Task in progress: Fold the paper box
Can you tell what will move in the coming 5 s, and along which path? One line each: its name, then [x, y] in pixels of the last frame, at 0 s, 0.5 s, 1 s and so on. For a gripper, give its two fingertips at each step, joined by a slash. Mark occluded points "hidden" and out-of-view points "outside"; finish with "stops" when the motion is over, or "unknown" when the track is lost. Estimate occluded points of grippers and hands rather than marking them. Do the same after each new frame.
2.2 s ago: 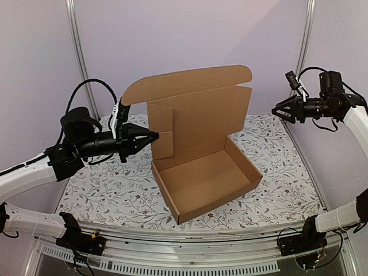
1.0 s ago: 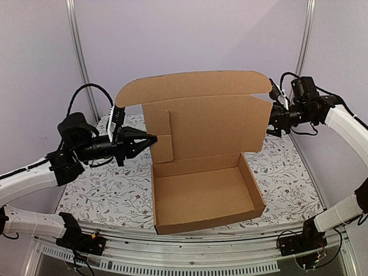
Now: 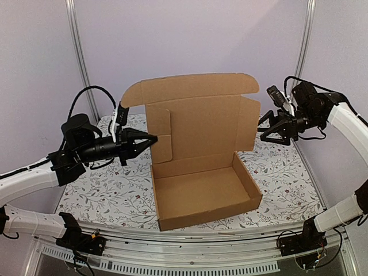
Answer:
brown cardboard box: [199, 152] [198, 152] [198, 154] [199, 154] [203, 150] [219, 149] [228, 147] [216, 155] [211, 160] [206, 163] [201, 164]
robot's left gripper: [156, 136]/[156, 137] [157, 138]/[157, 138] [155, 143]/[155, 144] [158, 139]/[158, 139] [158, 136]/[158, 136] [187, 141]/[187, 141] [195, 138]/[195, 138] [187, 151]/[187, 151] [183, 158]/[184, 158] [176, 162]/[177, 162] [171, 165]/[172, 165]
robot's right gripper: [261, 138]/[253, 129] [258, 136]/[252, 127] [267, 121]/[265, 115] [248, 130]/[246, 124] [247, 125]/[247, 123] [248, 119]/[248, 119] [248, 117]/[248, 117] [236, 130]/[236, 129] [224, 134]/[224, 134] [222, 139]/[222, 138] [242, 160]/[246, 158]

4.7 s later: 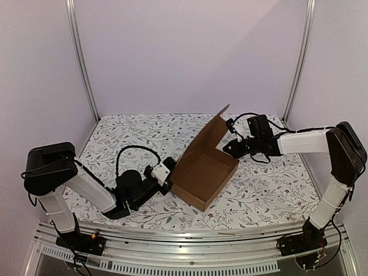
brown cardboard box: [204, 163] [200, 164] [196, 164] [198, 167] [199, 168] [199, 168] [199, 167] [199, 168] [201, 171] stops
robot's left gripper: [175, 163]/[175, 164] [172, 166]/[172, 166] [169, 162]/[170, 163] [171, 163]/[172, 164] [172, 164]/[172, 165] [172, 164]/[173, 164] [173, 164]/[173, 164] [175, 166]/[175, 167] [171, 165]/[174, 171] [154, 147]/[166, 173] [171, 93]/[195, 110]
robot's right gripper: [223, 149]/[225, 148] [254, 146]/[259, 145] [250, 116]/[255, 111] [238, 121]/[239, 110] [233, 121]/[234, 113] [232, 115]/[233, 112] [228, 120]/[229, 120] [225, 119]/[227, 120] [263, 110]/[267, 112] [255, 124]/[258, 121] [246, 124]/[248, 120]

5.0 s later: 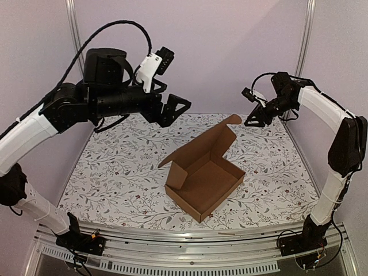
robot's left gripper: [167, 88]/[190, 106] [190, 134]/[203, 154] [195, 139]/[200, 149] [194, 144]/[195, 147] [188, 146]/[189, 146] [190, 147]/[190, 147] stops
robot's right gripper: [246, 124]/[248, 120] [246, 127]/[249, 122] [246, 127]/[249, 121] [248, 125]/[251, 118] [254, 139]/[254, 129] [251, 144]/[249, 133] [250, 150]/[247, 138] [256, 144]/[254, 131] [261, 136]/[261, 126] [253, 143]/[251, 131] [255, 147]/[253, 134]

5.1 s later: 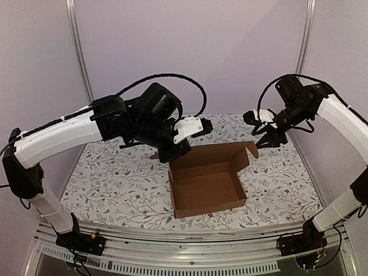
robot's left gripper: [189, 149]/[189, 150] [190, 150]/[190, 150] [190, 150]/[190, 151] [190, 150]/[190, 151] [191, 151]/[191, 152] [191, 152]/[191, 152] [190, 152]/[190, 152] [190, 150]/[190, 151] [159, 138]/[167, 159] [130, 133]/[140, 144] [152, 138]/[156, 146]
robot's right gripper: [255, 148]/[252, 135] [252, 150]/[249, 137] [260, 140]/[257, 126] [257, 142]/[256, 130] [256, 149]/[253, 136] [253, 153]/[250, 143] [247, 148]/[247, 142] [246, 144]/[246, 143] stops

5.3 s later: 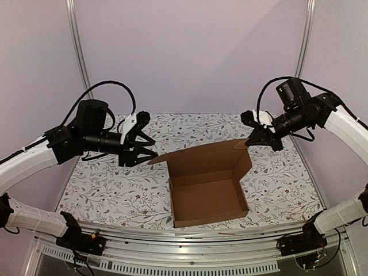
robot's left gripper: [155, 143]/[157, 156] [151, 150]/[151, 167] [153, 141]/[156, 157] [165, 142]/[166, 146] [159, 140]/[161, 152] [148, 135]/[151, 145] [158, 146]/[158, 155] [160, 147]/[159, 161] [159, 148]/[159, 164] [157, 150]/[156, 166] [167, 158]/[166, 167]
robot's right gripper: [246, 144]/[246, 143] [246, 144]/[246, 143] [248, 147]/[248, 145] [245, 148]/[242, 136] [223, 146]/[222, 145] [224, 145]/[224, 145] [225, 146]/[225, 146] [222, 146]/[222, 146] [214, 150]/[211, 139] [186, 156]/[185, 155] [186, 157]/[186, 157]

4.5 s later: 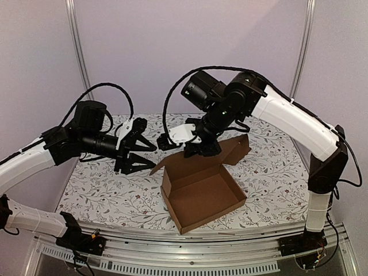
brown cardboard box: [203, 182] [205, 183] [206, 184] [212, 188] [212, 188] [211, 188] [210, 188] [202, 179] [193, 166] stops
robot's left gripper: [157, 150]/[156, 166] [166, 158]/[165, 167] [173, 159]/[172, 163] [174, 157]/[174, 158] [173, 155]/[173, 156] [172, 155]/[172, 156] [172, 155]/[172, 156] [164, 149]/[164, 150] [159, 144]/[160, 145] [155, 139]/[156, 140] [157, 139]/[157, 140]
robot's right gripper: [186, 156]/[186, 155] [186, 157]/[186, 157] [186, 159]/[186, 159] [192, 161]/[188, 151] [271, 125]/[272, 115] [265, 153]/[267, 146] [249, 166]/[250, 157] [250, 148]/[253, 143] [238, 139]/[238, 131] [227, 134]/[229, 125] [219, 132]/[220, 129]

